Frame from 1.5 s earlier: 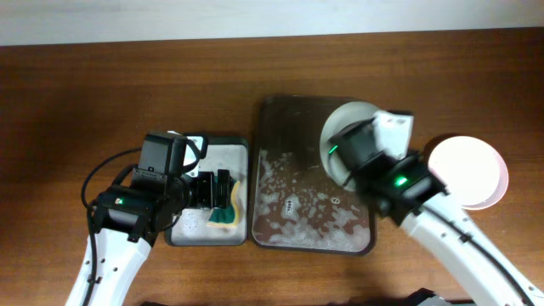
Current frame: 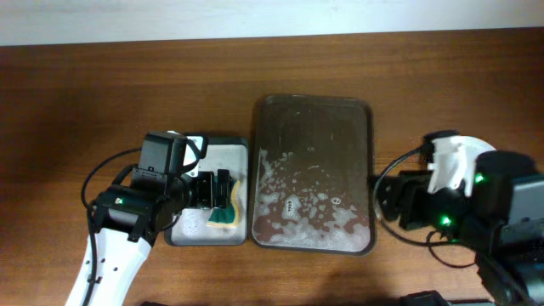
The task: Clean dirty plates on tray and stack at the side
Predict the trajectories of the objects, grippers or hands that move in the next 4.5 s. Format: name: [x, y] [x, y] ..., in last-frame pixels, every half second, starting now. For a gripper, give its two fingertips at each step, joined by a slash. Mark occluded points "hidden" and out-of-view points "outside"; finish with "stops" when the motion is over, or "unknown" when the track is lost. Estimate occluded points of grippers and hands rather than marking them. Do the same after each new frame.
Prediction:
robot's left gripper: [189, 180]/[232, 182] [189, 180]/[232, 182] [189, 180]/[232, 182] [188, 180]/[231, 182] [181, 178]/[225, 181] [145, 193]/[193, 198] [160, 190]/[204, 197] stops
robot's right gripper: [367, 181]/[398, 175] [348, 204]/[388, 175] [361, 205]/[404, 181] [353, 200]/[394, 179] stops

